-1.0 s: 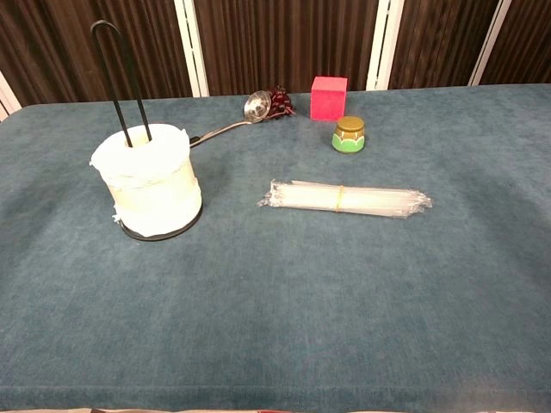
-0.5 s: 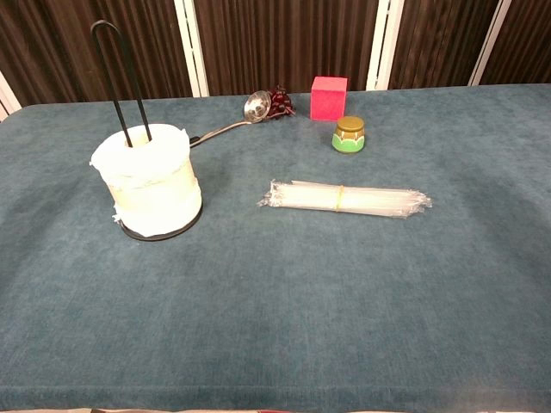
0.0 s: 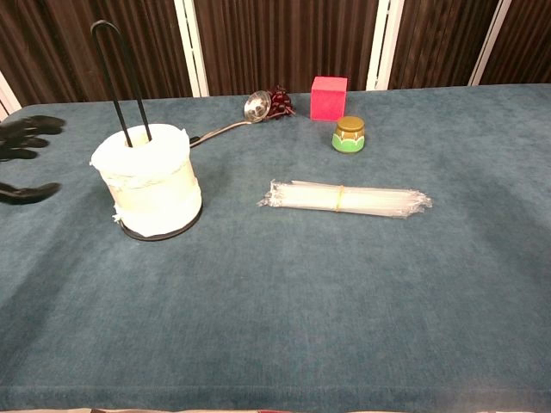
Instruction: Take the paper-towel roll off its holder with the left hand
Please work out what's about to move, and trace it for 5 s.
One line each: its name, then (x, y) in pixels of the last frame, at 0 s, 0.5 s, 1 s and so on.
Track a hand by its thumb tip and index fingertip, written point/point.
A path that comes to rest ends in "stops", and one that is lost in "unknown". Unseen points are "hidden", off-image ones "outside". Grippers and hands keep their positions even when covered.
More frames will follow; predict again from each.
white paper-towel roll: (148, 179) (155, 175) (176, 177) (190, 178) (169, 154) (114, 51) (44, 10) hidden (0, 153) (0, 184) (0, 204)
black wire paper-towel holder: (140, 146) (147, 143) (168, 144) (185, 145) (170, 142) (143, 133) (132, 135) stops
left robot hand: (59, 186)/(65, 122) (112, 167)/(115, 119) (152, 186)/(152, 131) (176, 184)/(168, 133) (144, 145)/(143, 108) (77, 35)/(77, 2) outside outside outside outside outside

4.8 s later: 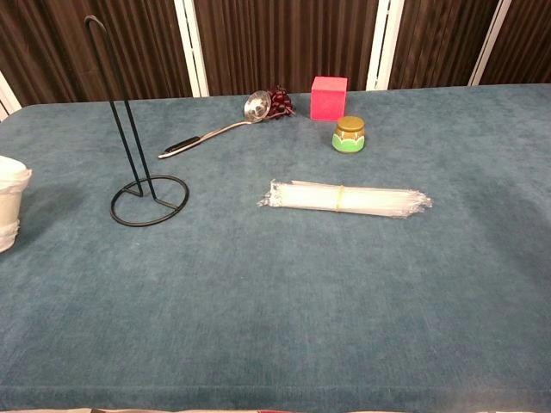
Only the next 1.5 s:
white paper-towel roll: (0, 204) (0, 204) (0, 220) (0, 235)

